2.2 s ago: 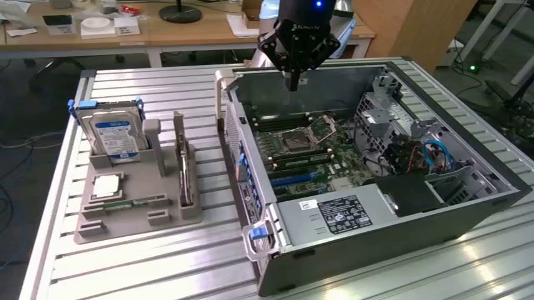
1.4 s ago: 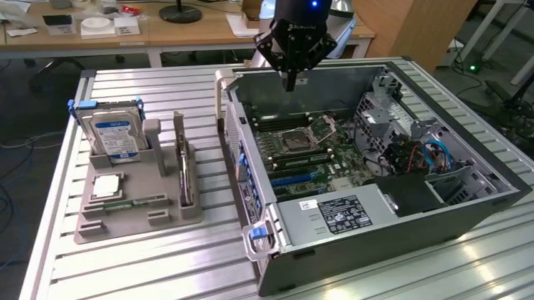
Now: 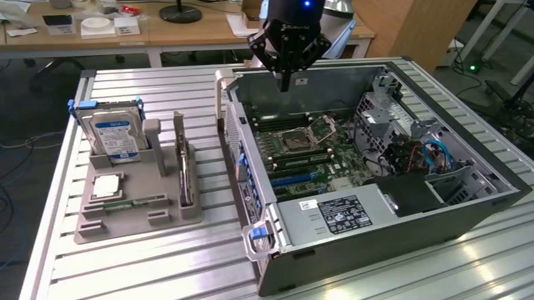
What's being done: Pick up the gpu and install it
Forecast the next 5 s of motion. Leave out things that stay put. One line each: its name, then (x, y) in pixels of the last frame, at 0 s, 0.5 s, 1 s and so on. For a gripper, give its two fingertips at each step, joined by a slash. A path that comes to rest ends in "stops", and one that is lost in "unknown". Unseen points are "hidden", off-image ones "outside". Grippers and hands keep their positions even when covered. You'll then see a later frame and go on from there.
gripper: (282, 89)/(282, 89) (280, 89)/(280, 89) (279, 90)/(278, 90) (277, 90)/(277, 90) (275, 90)/(275, 90) (274, 90)/(274, 90) (273, 90)/(272, 90) (271, 90)/(271, 90) (270, 90)/(270, 90) stops

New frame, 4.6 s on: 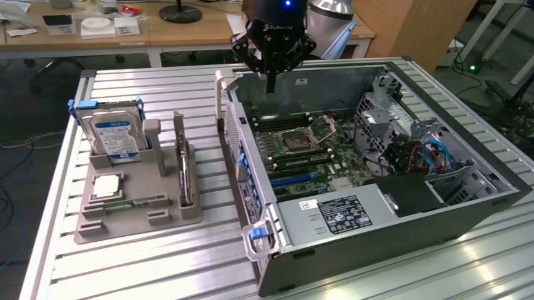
gripper: (268, 90)/(268, 91) (267, 91)/(266, 91) (265, 91)/(265, 91) (264, 91)/(263, 91) (262, 91)/(262, 91) (261, 91)/(260, 91) (259, 91)/(259, 91) (258, 91)/(257, 91) (256, 92)/(256, 92) stops

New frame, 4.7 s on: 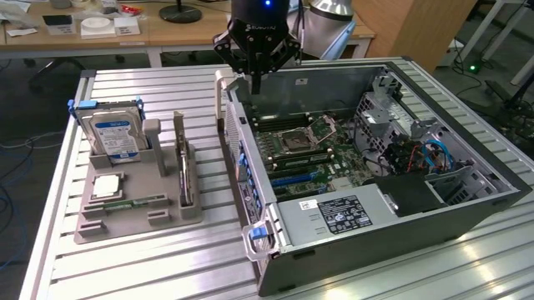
gripper: (254, 92)/(254, 92) (252, 92)/(252, 92) (251, 92)/(250, 92) (249, 92)/(249, 92) (247, 92)/(247, 92) (244, 93)/(244, 93) (242, 93)/(242, 93) (240, 93)/(239, 93) (237, 93)/(237, 93) (235, 93)/(235, 93) (233, 94)/(233, 94)

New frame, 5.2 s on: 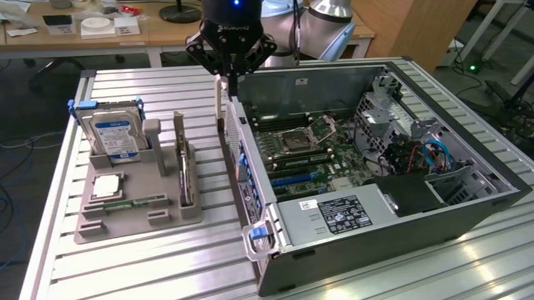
gripper: (232, 94)/(232, 94) (230, 94)/(229, 94) (227, 94)/(227, 94) (225, 94)/(225, 94) (223, 95)/(222, 95) (221, 95)/(220, 95) (218, 95)/(218, 95) (216, 95)/(215, 95) (213, 95)/(213, 95) (211, 96)/(211, 96) (209, 96)/(209, 96)

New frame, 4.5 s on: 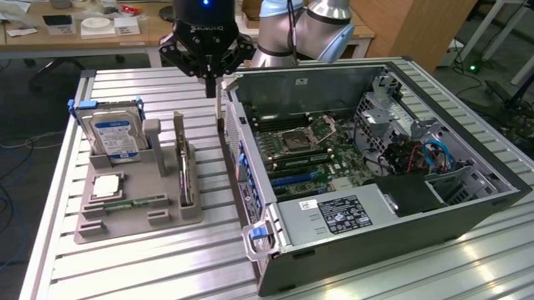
gripper: (211, 96)/(211, 96) (209, 96)/(209, 96) (206, 96)/(206, 96) (204, 96)/(204, 96) (202, 97)/(202, 97) (200, 97)/(199, 97) (197, 97)/(197, 97) (195, 97)/(195, 97) (193, 97)/(193, 97) (191, 98)/(191, 98) (189, 98)/(188, 98)

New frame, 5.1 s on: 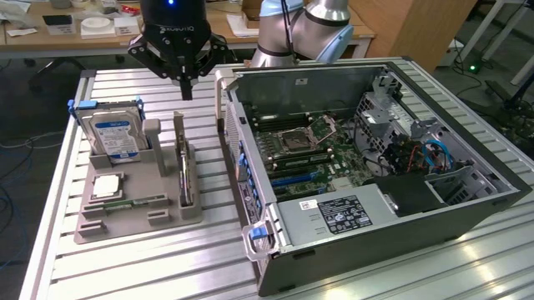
gripper: (188, 98)/(188, 98) (186, 98)/(185, 98) (183, 98)/(182, 98) (180, 99)/(179, 99) (176, 99)/(176, 99) (173, 99)/(173, 99) (169, 100)/(169, 100) (168, 100)/(167, 100) (168, 100)/(167, 100) (168, 100)/(167, 100) (172, 100)/(163, 100)

